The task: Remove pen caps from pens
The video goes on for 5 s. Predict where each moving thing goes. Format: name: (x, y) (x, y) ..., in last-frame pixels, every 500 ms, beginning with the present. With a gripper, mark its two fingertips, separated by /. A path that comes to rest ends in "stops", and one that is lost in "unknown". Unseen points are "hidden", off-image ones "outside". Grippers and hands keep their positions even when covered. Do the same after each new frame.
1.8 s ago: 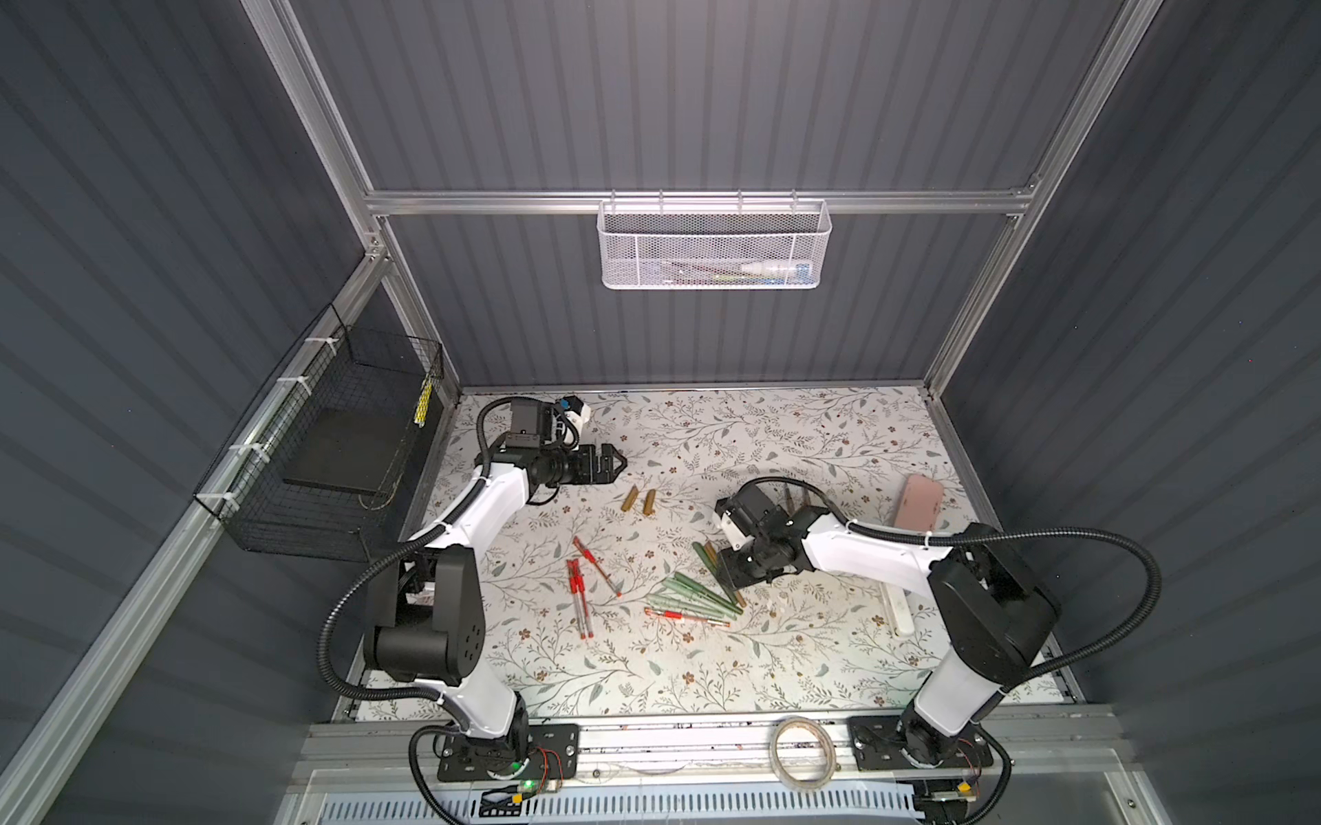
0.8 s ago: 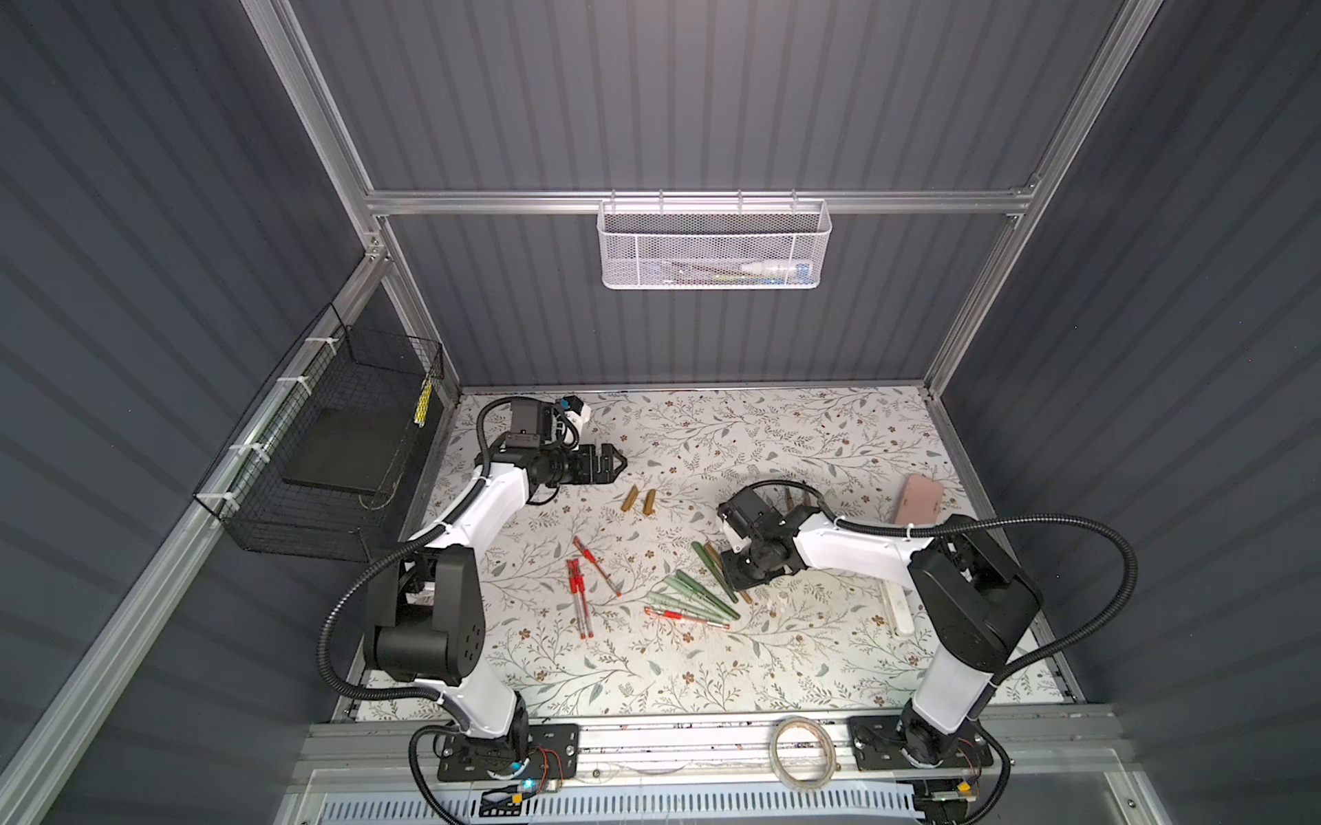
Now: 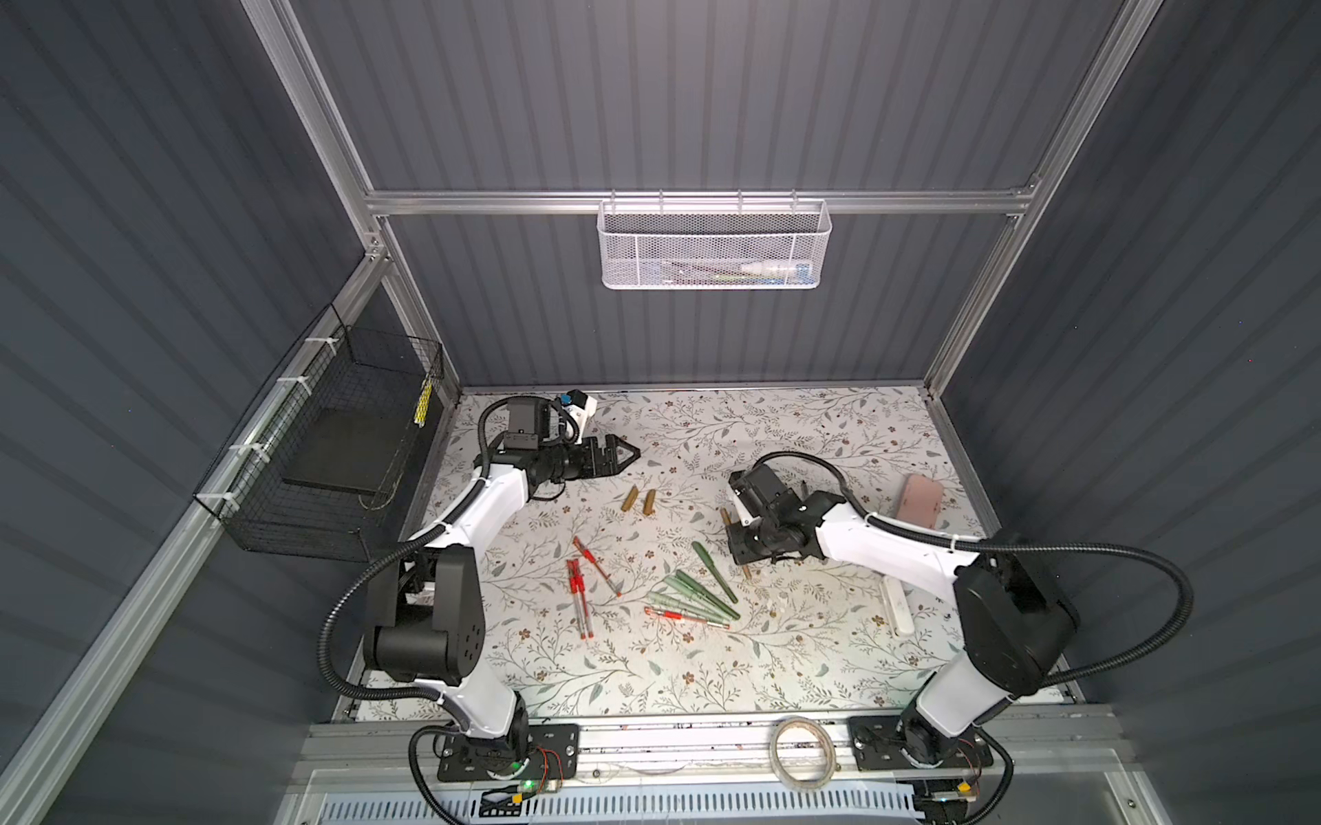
brown pen: (735, 540) (682, 489) (659, 474) (652, 473) (649, 472) (648, 472) (648, 472) (647, 472) (649, 477) (683, 515) (742, 514)
brown pen cap: (727, 518) (679, 462) (657, 445) (650, 444) (647, 443) (646, 443) (646, 443) (645, 443) (643, 436) (606, 379) (607, 403)
robot's left gripper: (607, 459)/(639, 453) (639, 447)/(648, 437) (643, 434)/(645, 432) (651, 439)/(652, 438) (658, 444)/(659, 444) (658, 446)/(659, 445) (658, 446)/(658, 445) (657, 446)/(658, 445) (654, 443)/(655, 442) (576, 325)/(579, 325) (621, 413)/(626, 413)
robot's right gripper: (731, 542)/(735, 541) (675, 481)/(677, 481) (660, 483)/(660, 483) (653, 482)/(653, 482) (652, 480)/(652, 480) (651, 478)/(659, 474) (646, 481)/(658, 478) (640, 479)/(645, 478) (640, 480)/(643, 479) (678, 553)/(681, 552) (741, 518)/(744, 518)

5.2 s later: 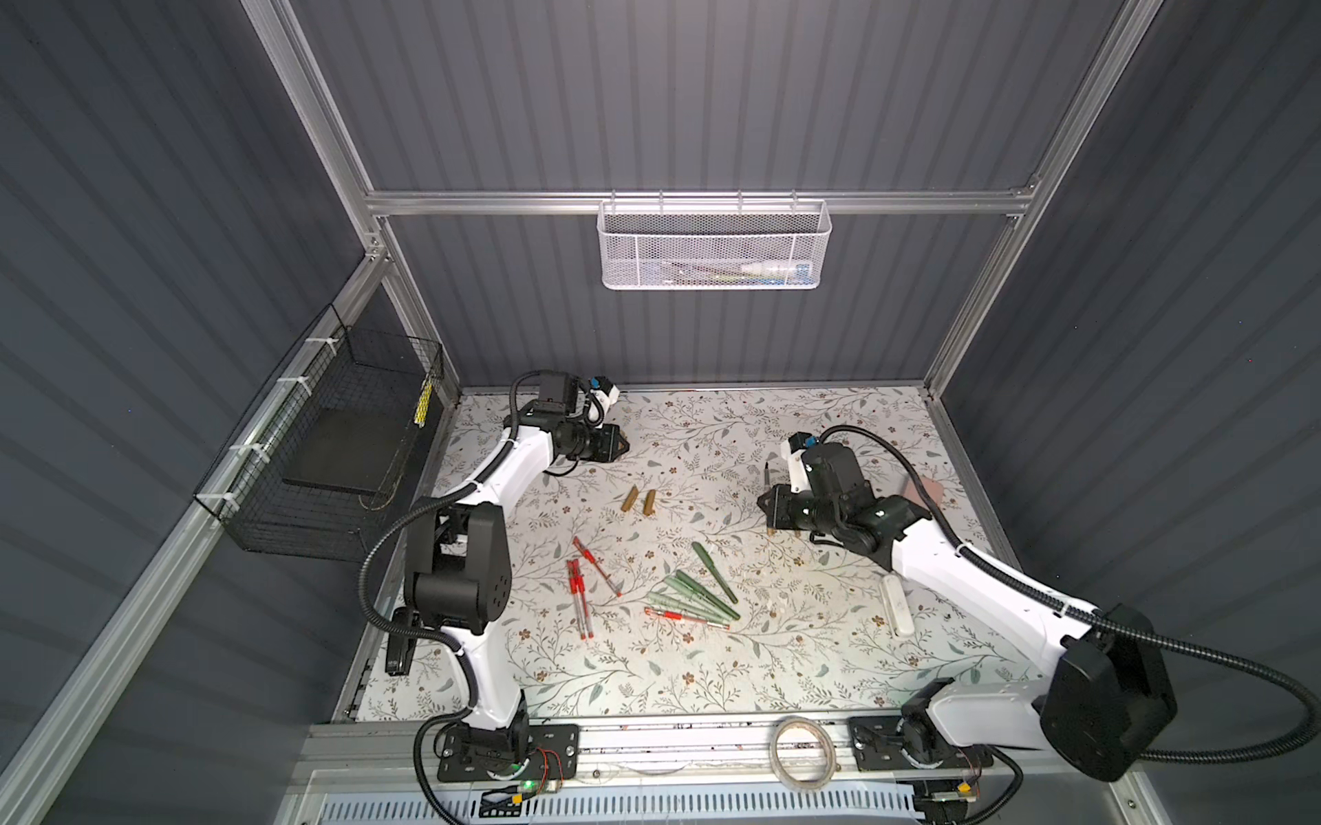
brown pen cap: (623, 441) hidden hidden hidden hidden hidden (625, 487) stops
robot's left gripper: (621, 447)/(627, 447) (612, 478)/(617, 478) (617, 483)/(622, 484) (617, 485)/(624, 486) (610, 483)/(633, 489) (590, 466)/(633, 477) (583, 464)/(625, 471) stops
robot's right gripper: (761, 499)/(765, 499) (769, 499)/(772, 499) (774, 507)/(777, 507) (778, 503)/(782, 503) (777, 506)/(783, 506) (777, 508)/(789, 508) (779, 484)/(792, 484) (725, 539)/(741, 536) (704, 571)/(719, 566) (712, 576)/(723, 572) (715, 569)/(720, 567)

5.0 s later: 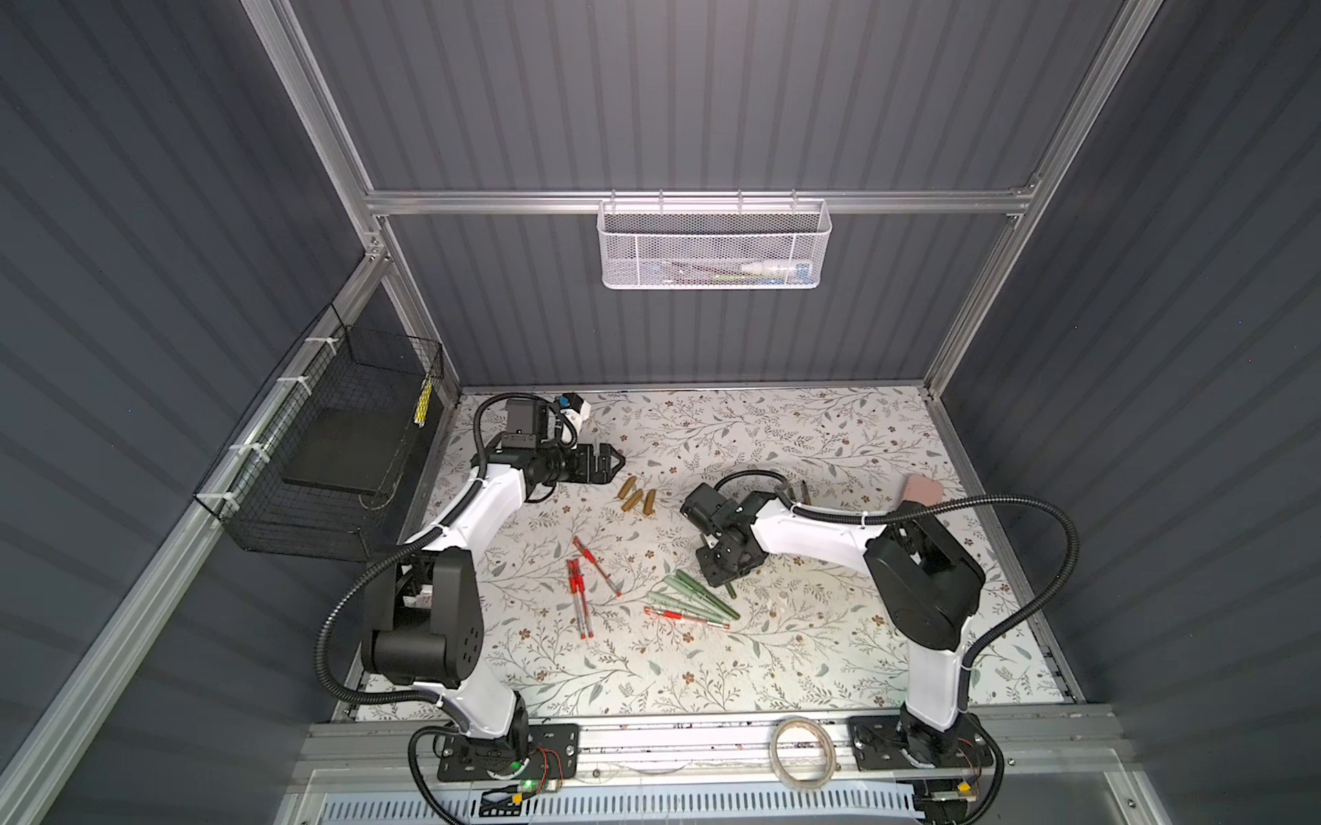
dark green pen: (718, 567) (712, 516) (687, 487) (673, 489) (660, 491) (661, 492) (663, 492) (671, 508) (710, 521) (738, 528) (748, 534)
dark green pen cap: (706, 547) (706, 491) (683, 460) (671, 464) (658, 466) (659, 466) (659, 460) (642, 465) (582, 457) (568, 476) (580, 495)
robot's left gripper: (583, 460)/(623, 461) (614, 462)/(638, 455) (650, 465)/(667, 461) (661, 468)/(674, 464) (664, 467)/(669, 465) (667, 466)/(670, 465) (669, 459)/(672, 458) (632, 447)/(635, 445) (574, 442)/(578, 440) (572, 477)/(576, 474) (583, 499)/(587, 496)
robot's right gripper: (715, 569)/(720, 567) (709, 521)/(714, 520) (686, 493)/(689, 493) (670, 494)/(674, 493) (654, 495)/(658, 494) (654, 501)/(669, 498) (654, 495)/(658, 494) (668, 533)/(672, 531) (707, 540)/(710, 539) (734, 540)/(738, 539) (743, 544)/(747, 544)

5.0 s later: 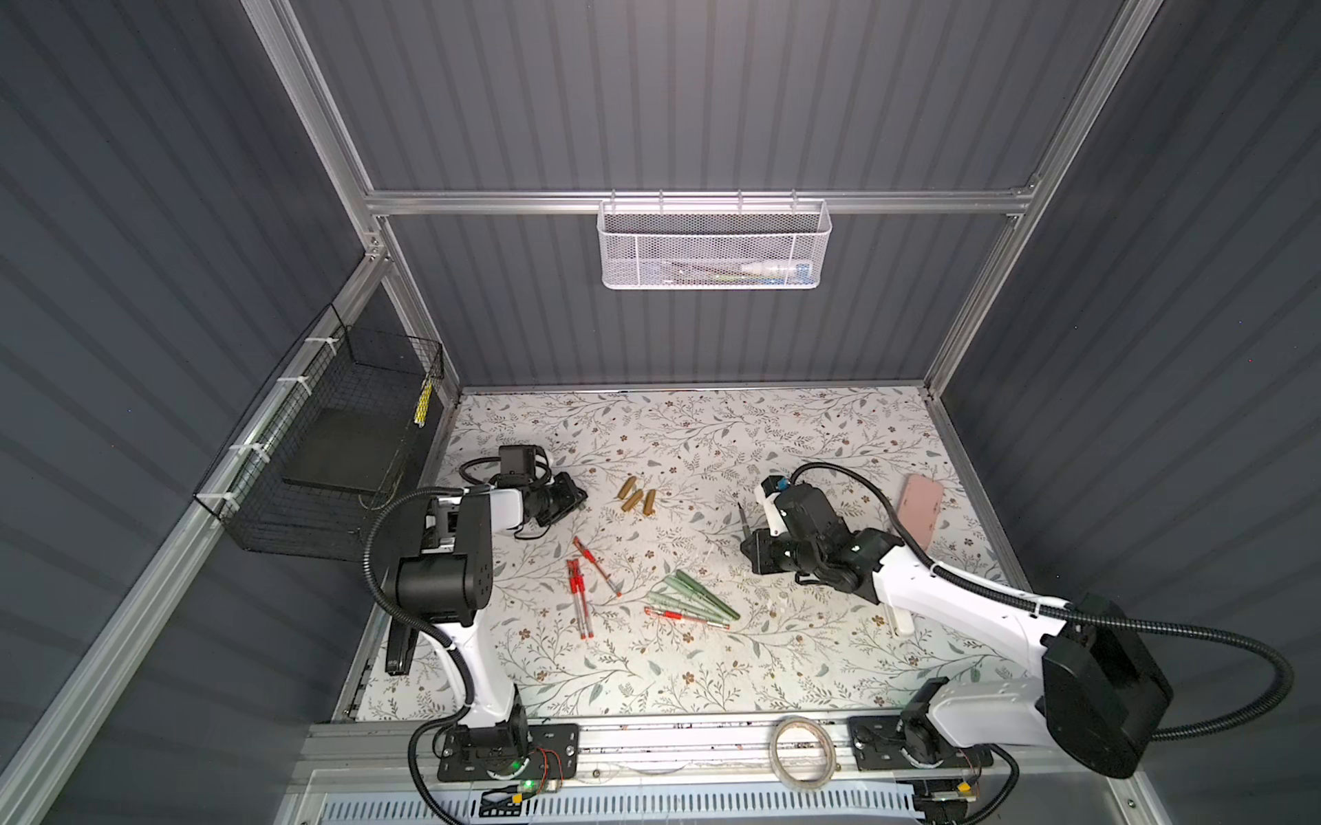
robot's left gripper: (582, 498)/(586, 495) (584, 499)/(593, 493) (577, 499)/(592, 490) (564, 478)/(590, 466) (557, 477)/(589, 461) stops
robot's right gripper: (743, 544)/(747, 544) (749, 543)/(753, 542) (748, 539)/(752, 539) (738, 523)/(742, 522) (742, 522)/(746, 521) (743, 517)/(751, 517) (745, 514)/(760, 514) (707, 556)/(725, 550) (696, 589)/(712, 581) stops

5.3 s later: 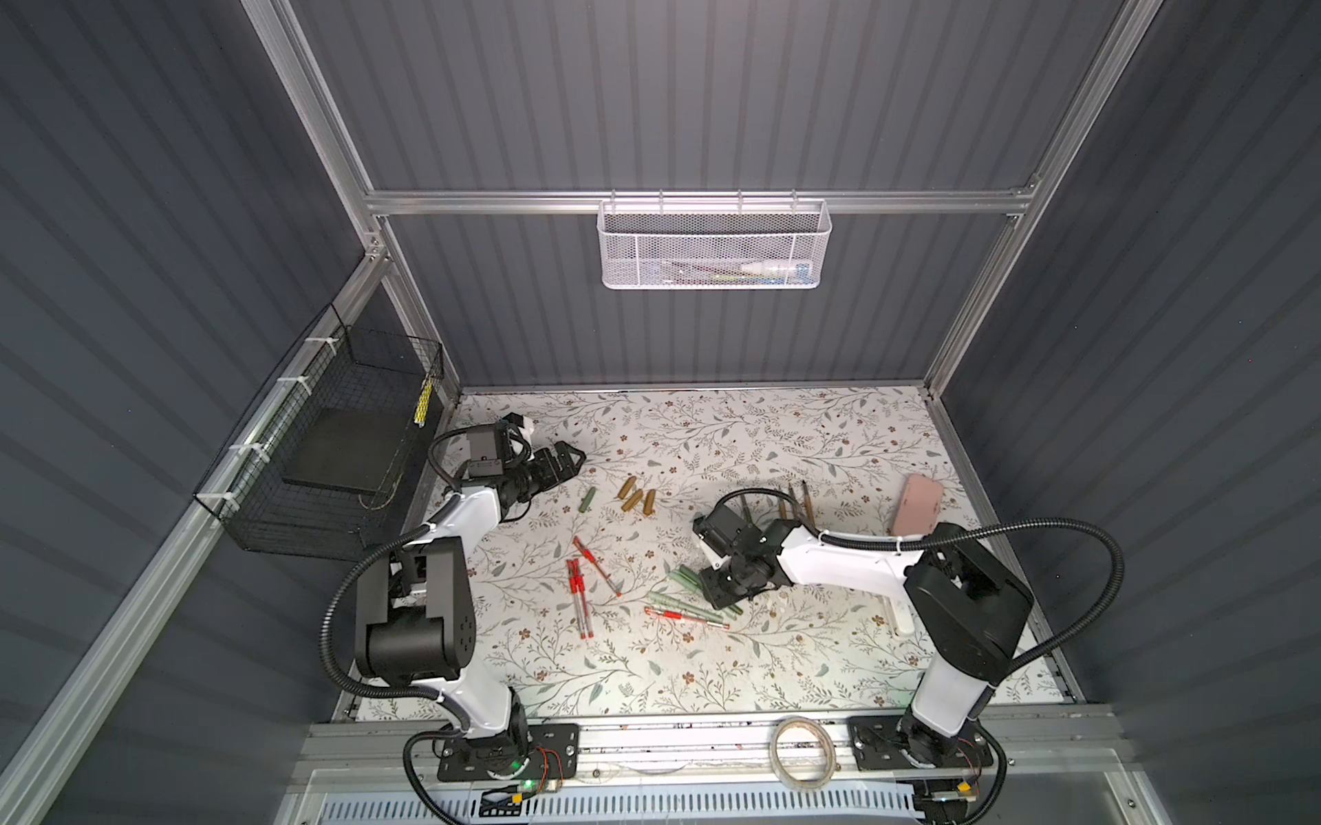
dark green pen: (710, 590) (710, 588) (714, 586) (718, 580) (704, 550) (689, 520) (675, 491) (673, 492) (670, 493) (667, 499) (672, 515)
dark green pen cap: (689, 573) (689, 573) (694, 571) (706, 557) (694, 527) (681, 496) (669, 466) (666, 467) (664, 468) (651, 460) (620, 445)
robot's left gripper: (549, 475)/(583, 456) (549, 474)/(583, 455) (548, 474)/(583, 455) (556, 471)/(588, 453) (602, 463)/(626, 451) (646, 456)/(658, 451) (672, 470)/(680, 467) (675, 469)/(677, 468) (674, 469)/(676, 468) (670, 467)/(672, 465) (592, 416)/(595, 414)
robot's right gripper: (703, 592)/(716, 586) (705, 586)/(718, 580) (709, 590)/(720, 584) (718, 580)/(721, 578) (726, 524)/(729, 523) (698, 495)/(701, 494) (672, 493)/(675, 492) (669, 499)/(672, 498) (662, 497)/(672, 495) (661, 497)/(664, 496) (674, 538)/(677, 537)

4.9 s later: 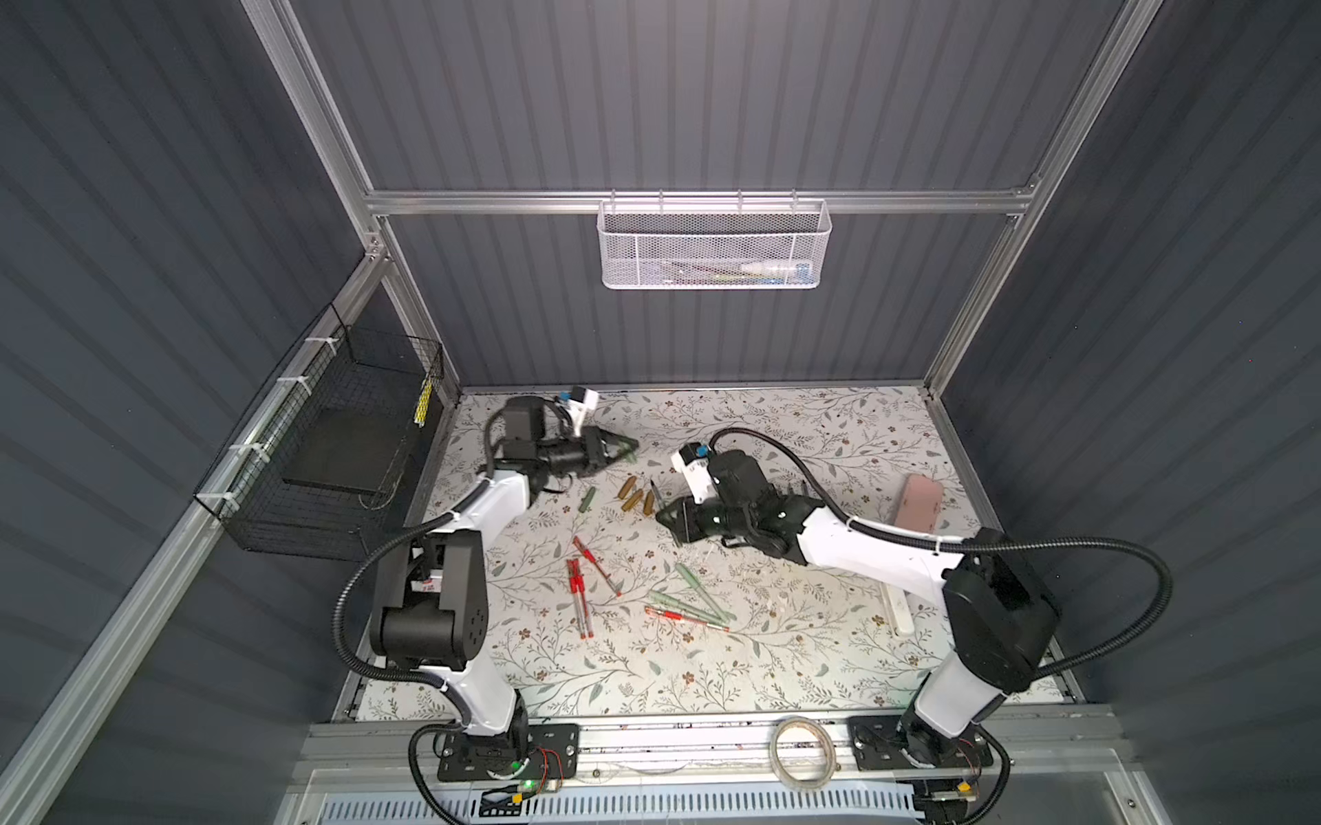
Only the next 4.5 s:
dark green pen: (665, 511) (699, 528) (730, 544) (742, 545) (743, 540) (735, 522) stops
dark green pen cap: (627, 443) (591, 452) (574, 474) (578, 490) stops
robot's left gripper: (634, 446)/(636, 444) (574, 430)/(578, 428) (574, 475)/(579, 475) (572, 489)/(577, 490) (574, 488)/(583, 489) (566, 473)/(591, 476) (564, 472)/(604, 473) stops
robot's right gripper: (659, 513)/(662, 512) (700, 547)/(704, 546) (723, 545)/(726, 544) (737, 546)/(741, 545) (738, 543)/(741, 543) (727, 523)/(731, 523) (730, 503)/(734, 502) stops

